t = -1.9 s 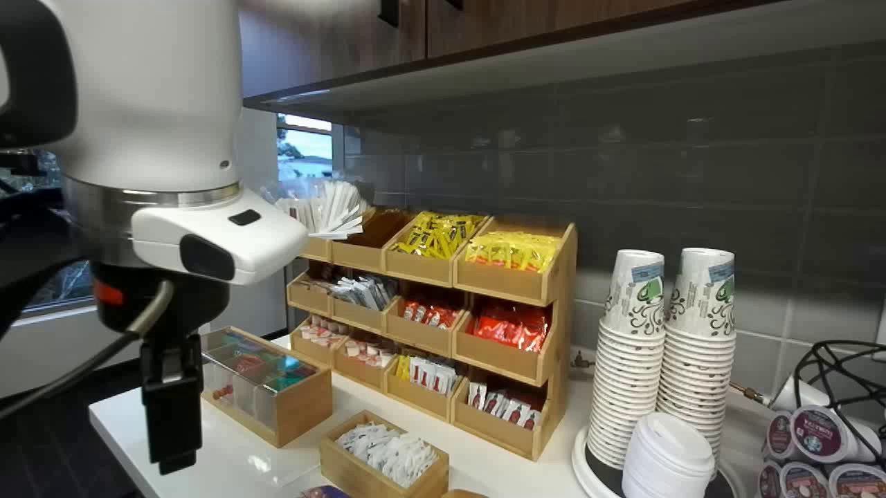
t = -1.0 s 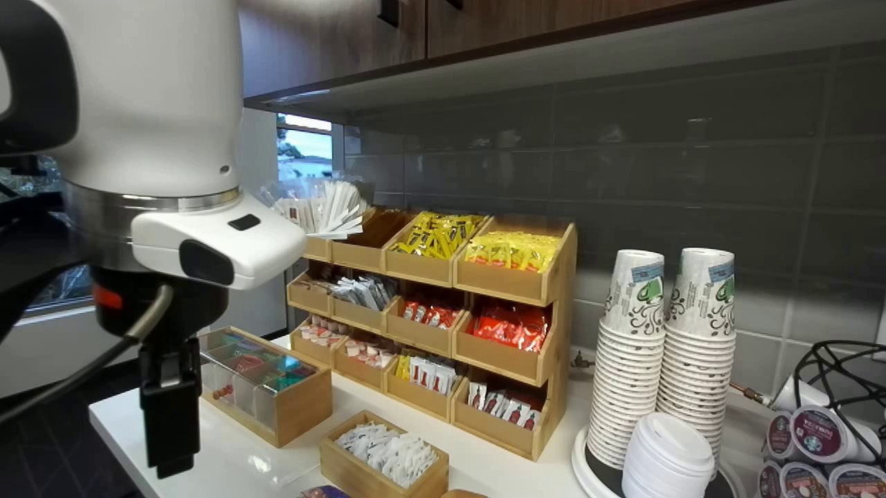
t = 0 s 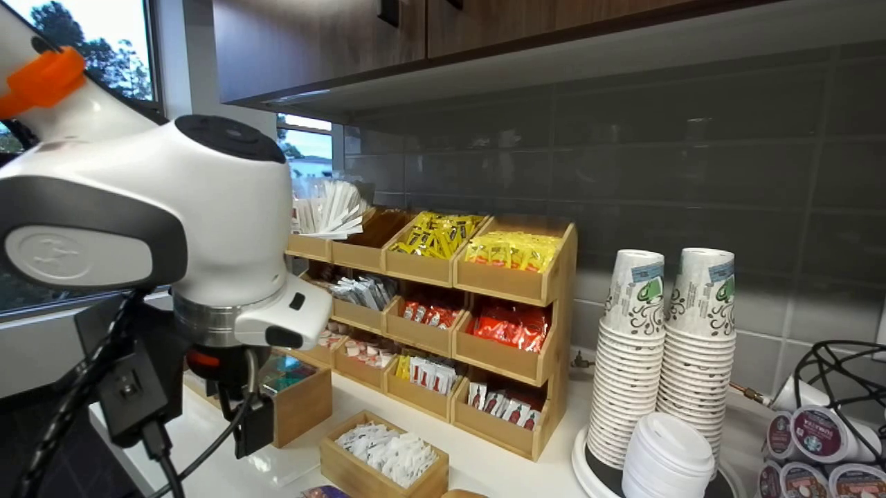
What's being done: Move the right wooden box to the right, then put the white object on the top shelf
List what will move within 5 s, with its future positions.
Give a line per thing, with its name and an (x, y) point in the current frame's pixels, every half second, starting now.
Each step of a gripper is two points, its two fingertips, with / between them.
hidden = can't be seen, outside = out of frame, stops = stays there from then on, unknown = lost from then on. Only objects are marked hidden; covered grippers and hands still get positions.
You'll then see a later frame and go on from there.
wooden box of white packets: (383, 461) (383, 461) (383, 461) (384, 461) (394, 465) (404, 468) (413, 472) (421, 475) (428, 479) stops
gripper: (245, 450)/(216, 394) (251, 455)/(227, 424) (275, 428)/(271, 425) (304, 420)/(303, 420) (327, 415)/(326, 415) (352, 424)/(351, 423) (374, 440)/(373, 440) (370, 430)/(364, 428) (367, 425)/(337, 412) (383, 426)/(344, 407) (387, 437)/(350, 418)

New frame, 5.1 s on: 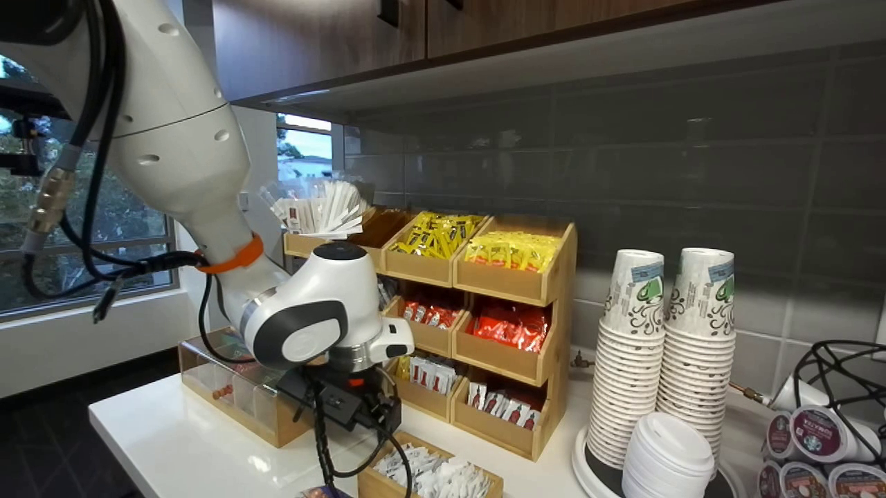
white paper-wrapped straw: (332, 463) (332, 463) (332, 463) (332, 463) (332, 463) (332, 463) (332, 463) (334, 463) (337, 461) (339, 459) (336, 426)
gripper: (384, 440)/(353, 423) (376, 437)/(367, 432) (372, 432)/(372, 432) (369, 395)/(368, 395) (382, 411)/(364, 401) (384, 426)/(348, 405) (385, 436)/(349, 413) (380, 441)/(357, 426) (379, 437)/(376, 435) (376, 432)/(376, 432) (370, 399)/(370, 399)

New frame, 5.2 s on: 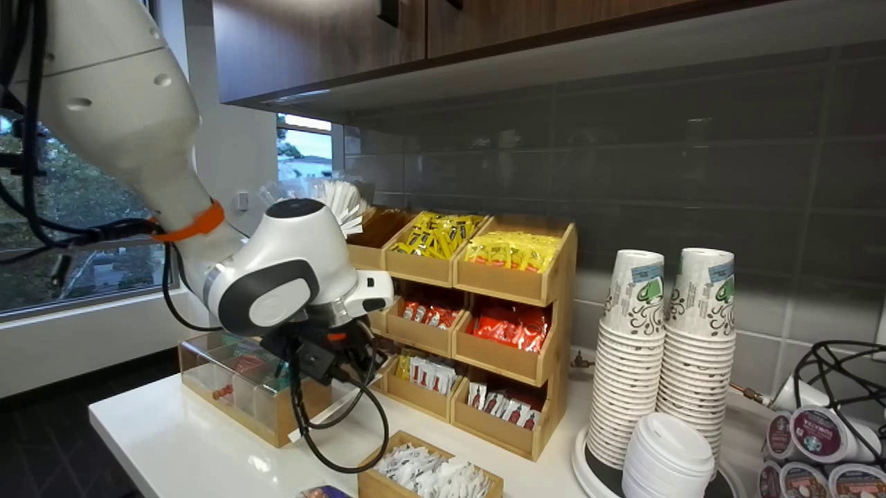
white paper-wrapped straw: (334, 407) (319, 362) (284, 303) (262, 265) (271, 254) (280, 243) (290, 231) (301, 218) (307, 214) (323, 201) (328, 191)
gripper: (369, 382)/(369, 382) (362, 337)/(361, 337) (305, 271)/(304, 271) (270, 239)/(269, 239) (289, 230)/(288, 230) (291, 220)/(290, 220) (303, 188)/(302, 187) (316, 183)/(316, 183) (321, 180)/(320, 180) (341, 173)/(341, 173) (348, 157)/(348, 157)

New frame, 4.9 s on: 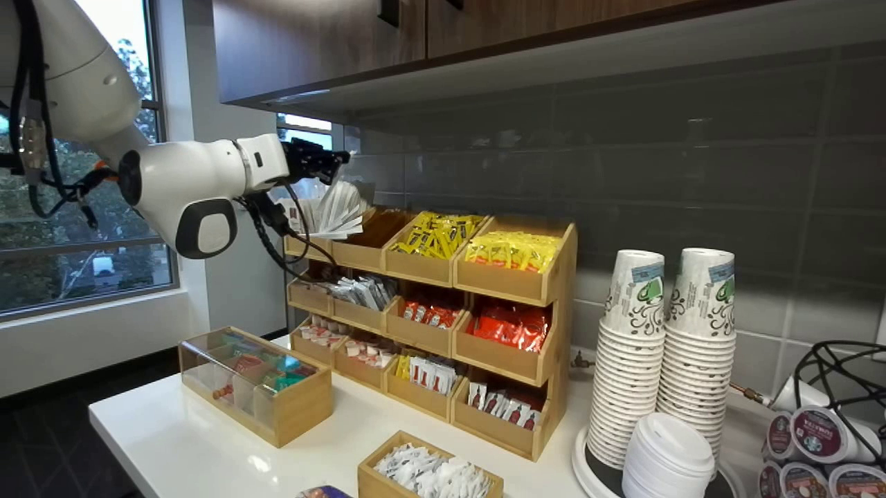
white paper-wrapped straw: (327, 190) (330, 199) (328, 207) (325, 211) stops
gripper: (348, 157)/(347, 157) (349, 170)/(349, 170) (345, 184)/(344, 184) (341, 194)/(341, 193) (340, 201)/(338, 199) (345, 201)/(331, 186) (347, 191)/(327, 166) (339, 184)/(321, 161) (342, 178)/(327, 161) (331, 191)/(322, 177) (318, 184)/(309, 171)

